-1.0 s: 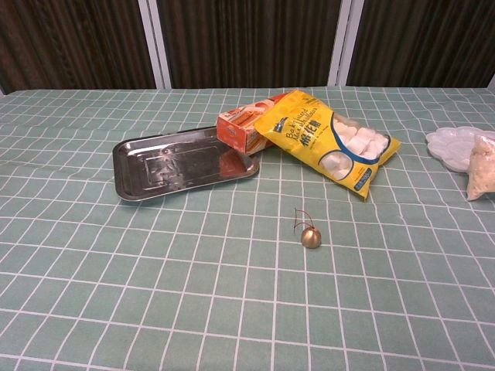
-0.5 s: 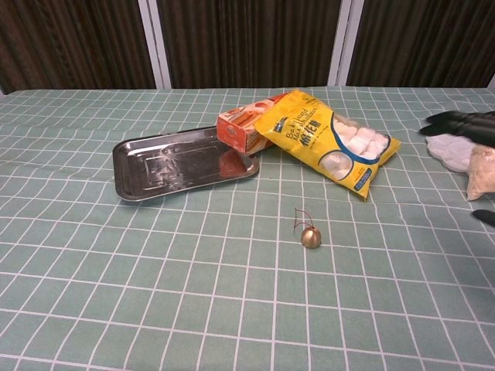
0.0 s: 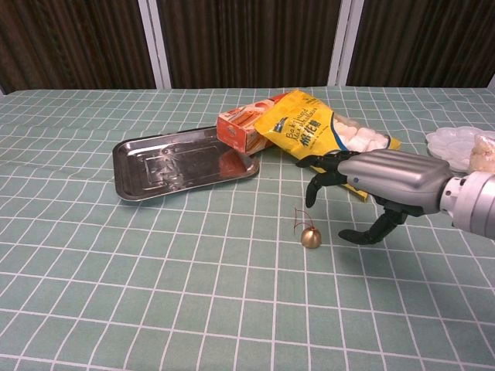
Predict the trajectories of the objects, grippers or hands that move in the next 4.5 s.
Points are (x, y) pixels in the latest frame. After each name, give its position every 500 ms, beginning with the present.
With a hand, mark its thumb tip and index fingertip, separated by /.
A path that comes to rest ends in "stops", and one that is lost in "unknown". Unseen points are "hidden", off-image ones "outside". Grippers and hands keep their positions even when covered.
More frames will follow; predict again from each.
small brass bell with red string: (311, 237) (311, 237) (311, 238) (311, 241) (312, 237) (297, 206) (306, 211) (311, 225) (309, 238) (310, 243)
five-fingered robot hand: (340, 234)/(309, 206) (328, 231)/(314, 223) (319, 230)/(311, 227) (314, 233)/(309, 231) (312, 229)/(309, 226) (299, 198)/(295, 193) (308, 202)/(304, 199) (311, 215)/(307, 212) (309, 228)/(305, 225) (322, 230)/(289, 195)

